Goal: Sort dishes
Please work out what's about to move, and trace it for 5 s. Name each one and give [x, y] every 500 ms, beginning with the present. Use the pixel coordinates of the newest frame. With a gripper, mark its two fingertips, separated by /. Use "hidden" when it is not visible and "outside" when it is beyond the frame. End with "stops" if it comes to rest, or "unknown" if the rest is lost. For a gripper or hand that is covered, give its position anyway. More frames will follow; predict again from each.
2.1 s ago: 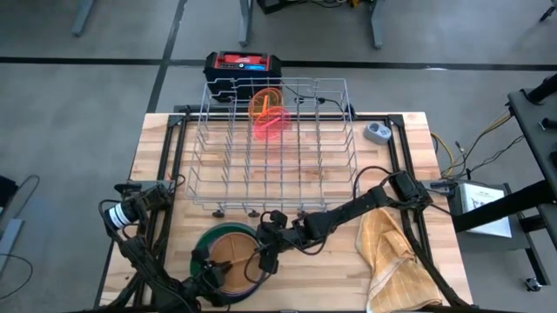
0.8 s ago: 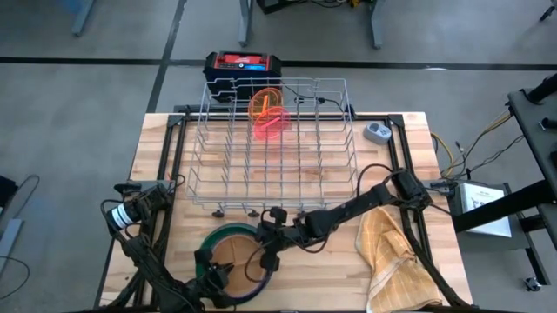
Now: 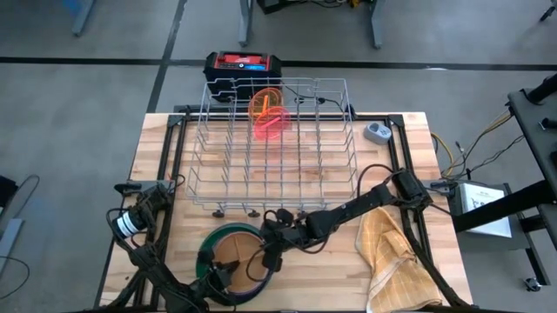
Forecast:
brown divided plate: [240, 262] [242, 261] [248, 264] [247, 267] [246, 269] [251, 269] [252, 267] [257, 268] [273, 248] [292, 191] [282, 143]
robot's left gripper: [239, 262]/[239, 263] [242, 260]/[242, 261] [243, 259]/[243, 260] [237, 260]/[238, 261] [233, 264]/[234, 265] [227, 269]/[228, 271] [225, 272]/[227, 276] [228, 272]/[229, 276] [219, 259]/[221, 263] [218, 253]/[220, 257] [217, 244]/[219, 247]
robot's right gripper: [260, 246]/[263, 237] [258, 248]/[262, 238] [258, 239]/[259, 239] [256, 241]/[256, 241] [255, 241]/[255, 241] [258, 237]/[258, 237] [258, 236]/[258, 236] [261, 235]/[261, 235] [281, 218]/[281, 218] [307, 164]/[307, 164] [293, 110]/[293, 110]

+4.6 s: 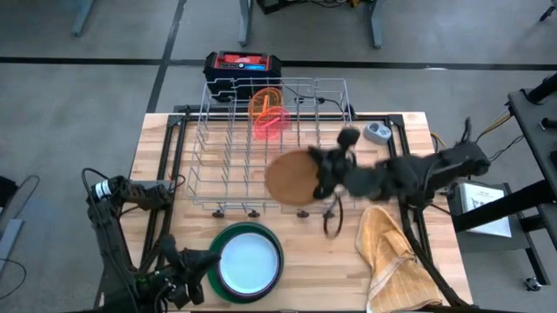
brown divided plate: [296, 177] [278, 135] [270, 123] [269, 131] [268, 131] [268, 132] [267, 133] [265, 130] [265, 131] stops
robot's left gripper: [218, 253]/[220, 256] [216, 241]/[218, 244] [208, 215]/[210, 219] stops
robot's right gripper: [310, 149]/[310, 149] [288, 103]/[288, 103] [278, 103]/[278, 103] [271, 112]/[271, 112] [271, 112]/[271, 112] [271, 111]/[271, 111] [269, 115]/[269, 115] [268, 111]/[268, 111] [267, 110]/[267, 110] [265, 118]/[265, 118] [267, 115]/[267, 115]

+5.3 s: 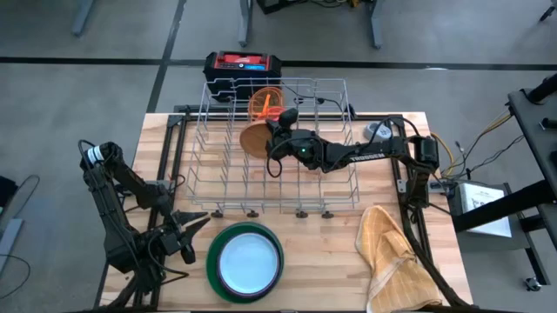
robot's right gripper: [266, 120]/[266, 120] [269, 124]/[269, 124] [269, 127]/[270, 122] [272, 126]/[273, 120] [274, 127]/[276, 119] [271, 132]/[273, 127] [274, 128]/[274, 127] [275, 123]/[275, 123] [271, 112]/[271, 112] [270, 117]/[270, 117] [270, 118]/[270, 118]

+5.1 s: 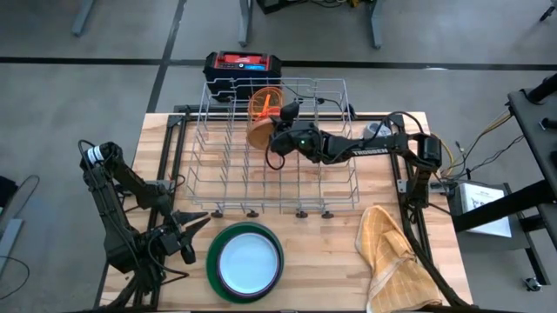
robot's right gripper: [270, 118]/[270, 117] [270, 117]/[270, 116] [268, 120]/[268, 119] [268, 122]/[269, 118] [267, 120]/[268, 112] [271, 124]/[272, 112] [273, 123]/[275, 109] [274, 130]/[276, 112] [275, 129]/[278, 109] [288, 126]/[296, 107] [283, 128]/[290, 109]

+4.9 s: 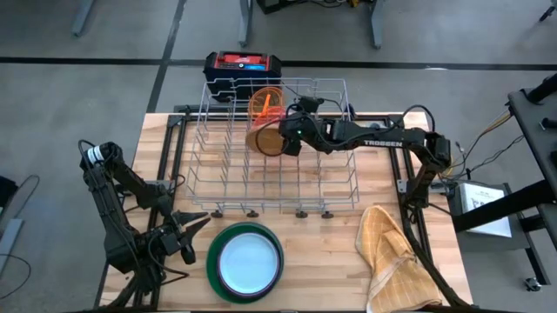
robot's left gripper: [208, 215]/[210, 219] [208, 215]/[210, 219] [218, 231]/[218, 233] [233, 275]/[233, 275] [237, 285]/[237, 285] [238, 282]/[238, 282] [241, 278]/[241, 278] [241, 278]/[241, 278] [242, 277]/[242, 277] [244, 278]/[244, 278] [245, 286]/[245, 286]
robot's right gripper: [283, 128]/[290, 109] [294, 121]/[304, 102] [314, 186]/[320, 165] [311, 245]/[313, 224] [296, 260]/[301, 243] [282, 251]/[288, 236] [278, 244]/[284, 229] [269, 248]/[275, 230] [266, 252]/[271, 235] [265, 245]/[267, 239] [266, 240]/[266, 239]

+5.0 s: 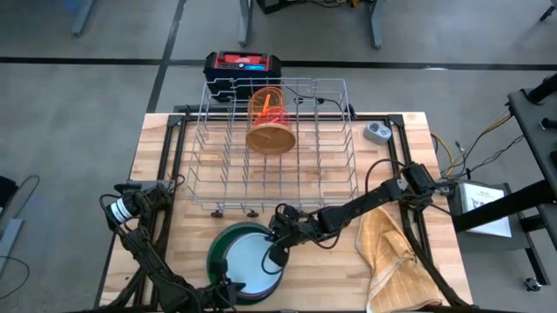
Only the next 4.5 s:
robot's left gripper: [245, 286]/[245, 286] [242, 288]/[242, 288] [230, 294]/[230, 294] [227, 279]/[227, 279] [223, 275]/[223, 275] [224, 276]/[224, 276] [230, 277]/[230, 277] [235, 276]/[235, 276] [239, 271]/[239, 271] [239, 271]/[239, 271]
robot's right gripper: [266, 240]/[266, 239] [266, 240]/[266, 239] [266, 240]/[267, 240] [266, 241]/[267, 240] [266, 240]/[266, 240] [263, 247]/[264, 242] [272, 253]/[274, 244] [282, 253]/[285, 243] [283, 250]/[286, 240] [278, 252]/[282, 239]

